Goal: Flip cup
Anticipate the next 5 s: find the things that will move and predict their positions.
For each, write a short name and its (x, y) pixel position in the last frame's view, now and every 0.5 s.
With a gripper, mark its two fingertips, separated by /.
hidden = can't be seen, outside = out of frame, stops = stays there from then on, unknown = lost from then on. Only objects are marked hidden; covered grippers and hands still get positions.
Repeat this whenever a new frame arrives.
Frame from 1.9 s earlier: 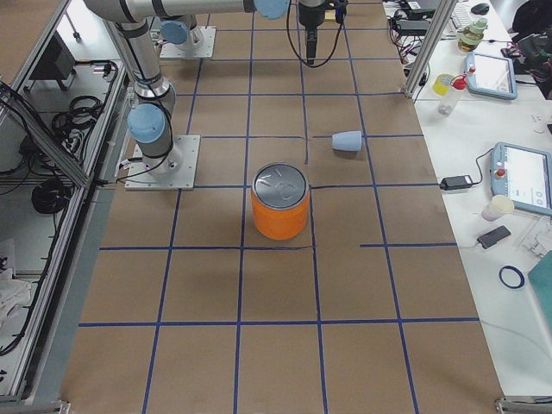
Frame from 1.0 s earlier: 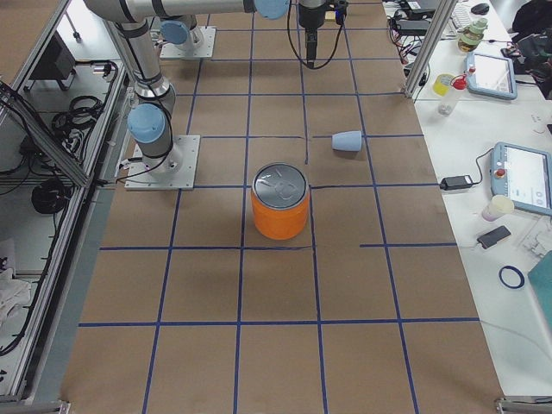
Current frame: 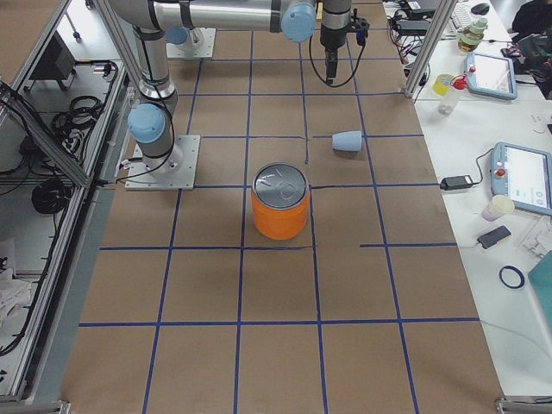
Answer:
light blue cup: (347, 141) (347, 141) (347, 141) (347, 141) (349, 139) (350, 137) (342, 112) (332, 89) (323, 75) (319, 75) (315, 77)
robot's right gripper: (328, 66)/(329, 84) (341, 102)/(342, 120) (343, 126)/(343, 143) (346, 132)/(346, 149) (349, 134)/(349, 151) (351, 132)/(351, 146) (345, 108)/(351, 122) (327, 80)/(339, 90) (315, 71)/(331, 75) (309, 75)/(326, 73) (305, 79)/(321, 76)

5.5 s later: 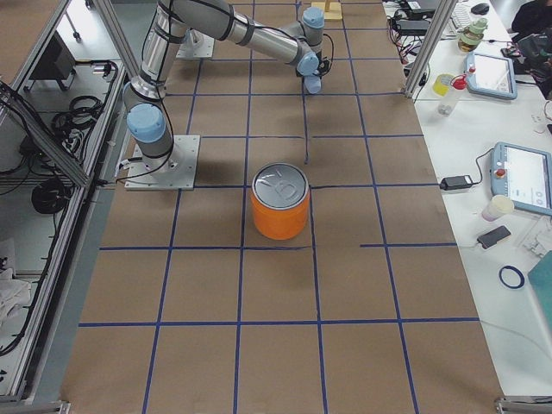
robot's left gripper: outside outside outside outside/(290, 1) (299, 15)/(303, 15) (304, 40)/(308, 36) (306, 54)/(310, 48) (306, 61)/(309, 54) (305, 66)/(308, 60) stops
robot's right gripper: (303, 82)/(319, 79) (301, 79)/(321, 75) (297, 63)/(318, 59) (300, 53)/(322, 50) (308, 58)/(332, 59) (303, 60)/(324, 68) (299, 52)/(312, 67) (303, 50)/(304, 66) (304, 40)/(301, 57) (312, 45)/(307, 63) (313, 45)/(311, 62)

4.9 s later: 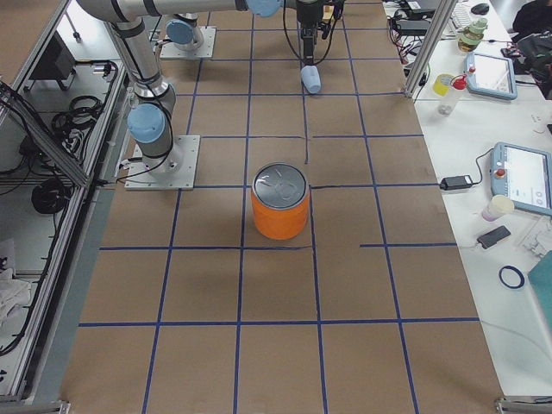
light blue cup: (310, 79) (310, 79) (311, 77) (314, 70) (318, 57) (323, 42) (327, 27) (330, 30) (332, 34) stops
robot's left gripper: (307, 69)/(310, 62) (308, 73)/(310, 67) (311, 72)/(311, 70) (314, 65)/(314, 64) (321, 51)/(322, 50) (322, 38)/(322, 38) (324, 27)/(324, 27) (326, 29)/(325, 30) (326, 29)/(325, 32) (326, 20)/(324, 29) outside/(308, 7)

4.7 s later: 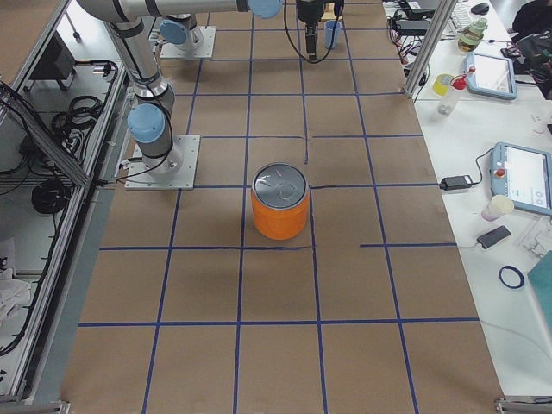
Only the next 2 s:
robot's left gripper: (322, 13)/(319, 23) outside outside outside outside

